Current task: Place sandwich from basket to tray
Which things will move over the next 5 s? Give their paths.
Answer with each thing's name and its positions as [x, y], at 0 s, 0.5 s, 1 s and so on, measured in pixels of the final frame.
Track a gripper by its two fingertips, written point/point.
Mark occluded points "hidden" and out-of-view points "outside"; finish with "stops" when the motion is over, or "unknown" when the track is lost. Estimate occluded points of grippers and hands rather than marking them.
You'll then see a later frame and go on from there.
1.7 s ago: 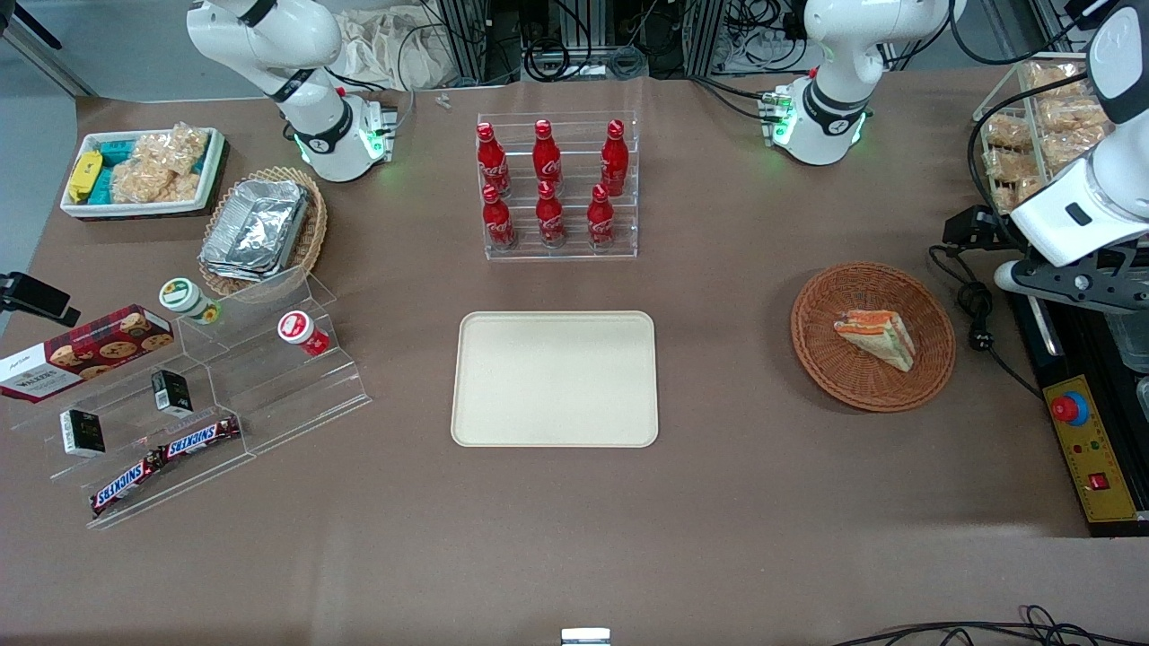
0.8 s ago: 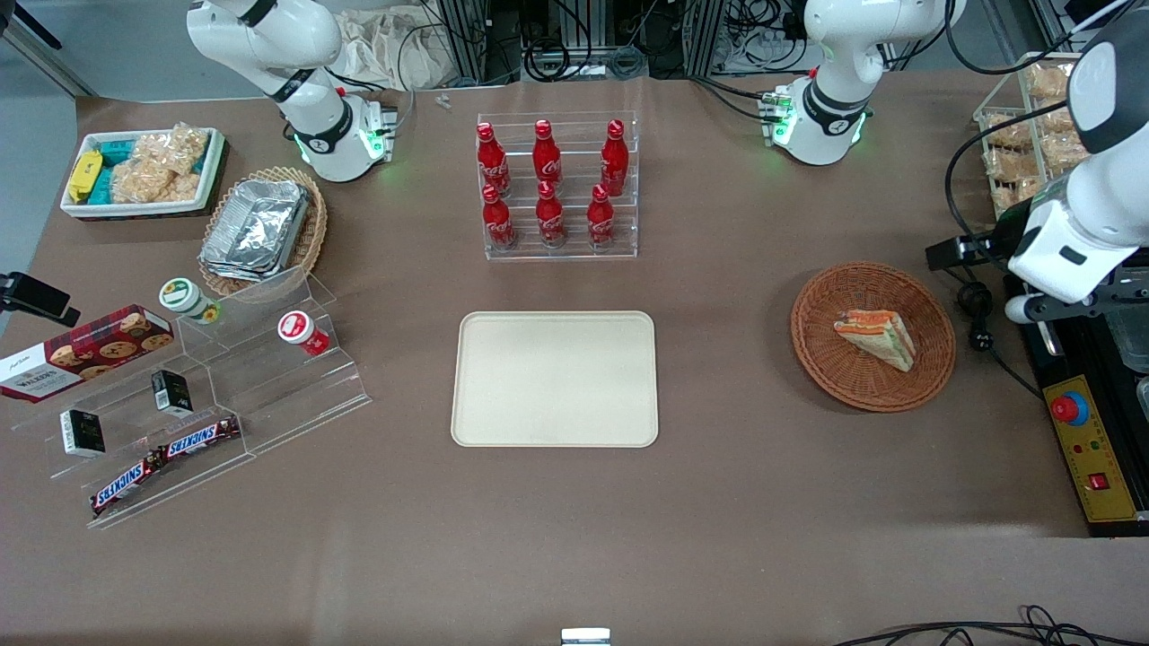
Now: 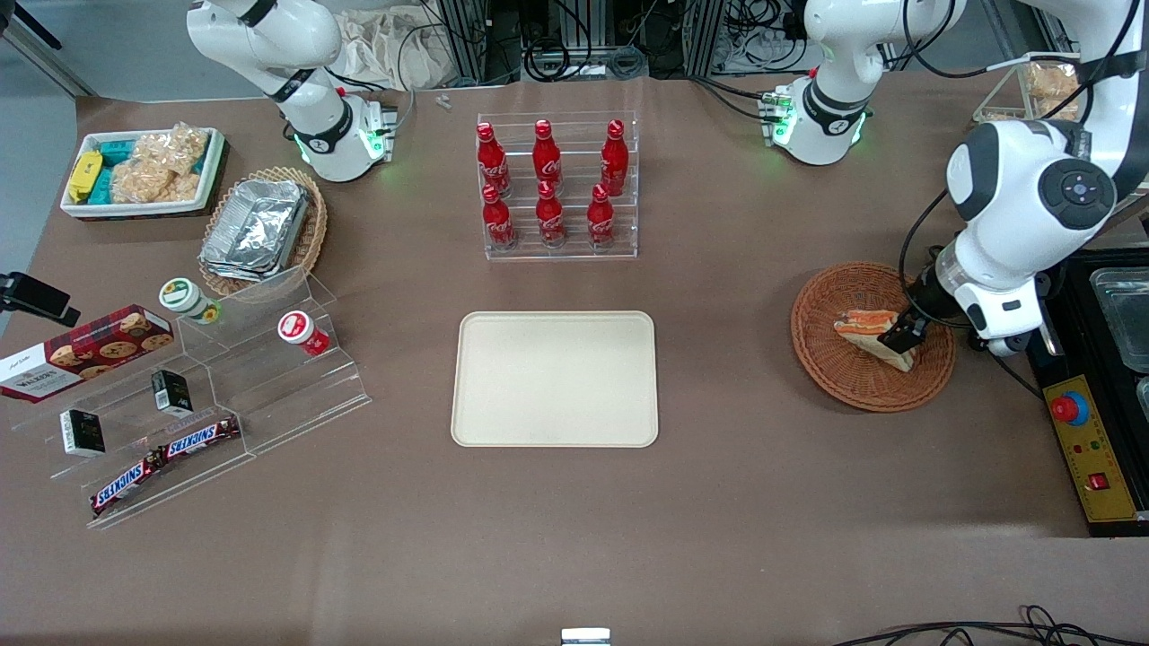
gripper: [894, 348]/[915, 303] [892, 366]/[907, 322] [890, 372]/[901, 327] [884, 375]/[893, 330] [884, 373]/[892, 328] [900, 362]/[910, 313] [936, 332]/[966, 280] [939, 272]/[1005, 257] [944, 266]/[1011, 253] [922, 320]/[952, 278] [918, 353]/[927, 306]

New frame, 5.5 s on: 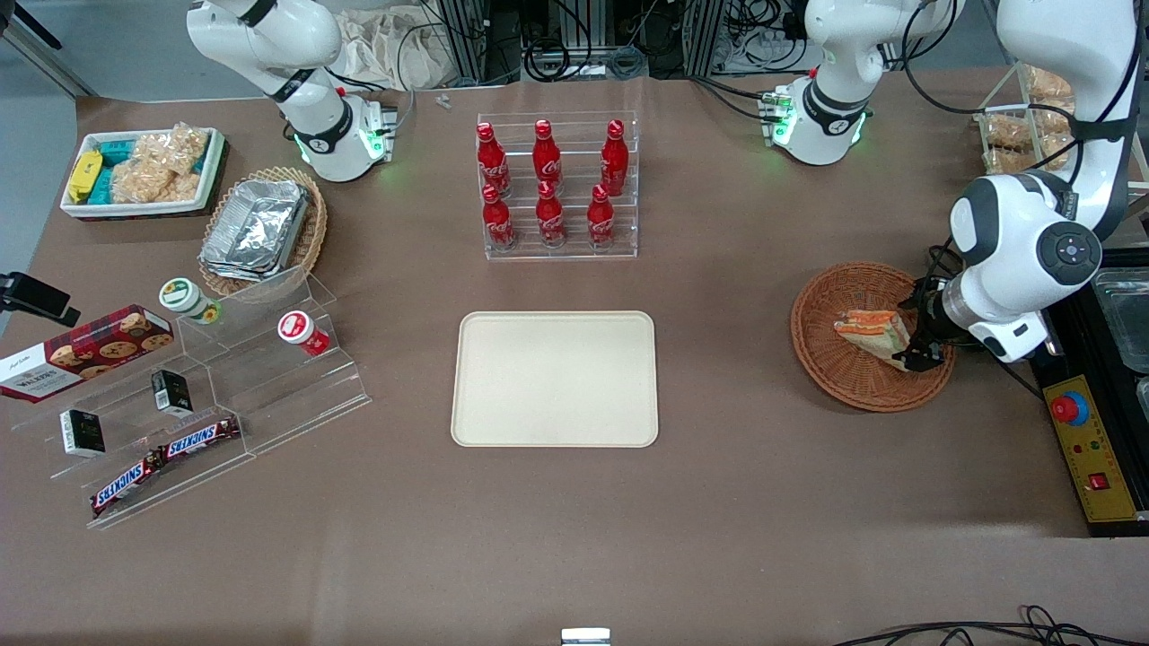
wrapped triangular sandwich: [876, 336] [876, 334] [876, 332] [886, 328] [898, 314] [865, 303] [775, 332] [678, 367] [626, 386] stops
gripper: [908, 360]/[911, 313] [890, 351]/[892, 307] [885, 342]/[886, 314] [889, 337]/[890, 327] [943, 315]/[947, 304] [879, 298]/[890, 289] [680, 310]/[692, 307] [618, 350]/[628, 347] [615, 378]/[628, 376] [600, 385]/[643, 374] [628, 389]/[679, 372]

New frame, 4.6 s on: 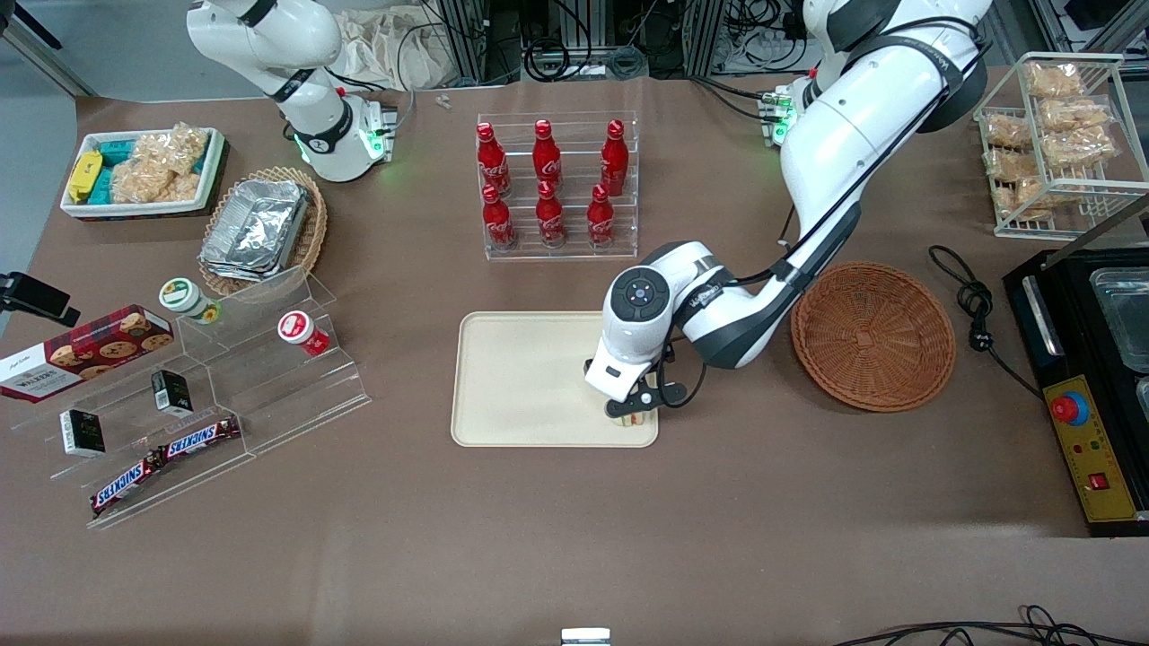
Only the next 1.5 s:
gripper: [602, 385]/[649, 373] [647, 391]/[699, 371] [757, 345]/[820, 329] [908, 283]/[979, 280]

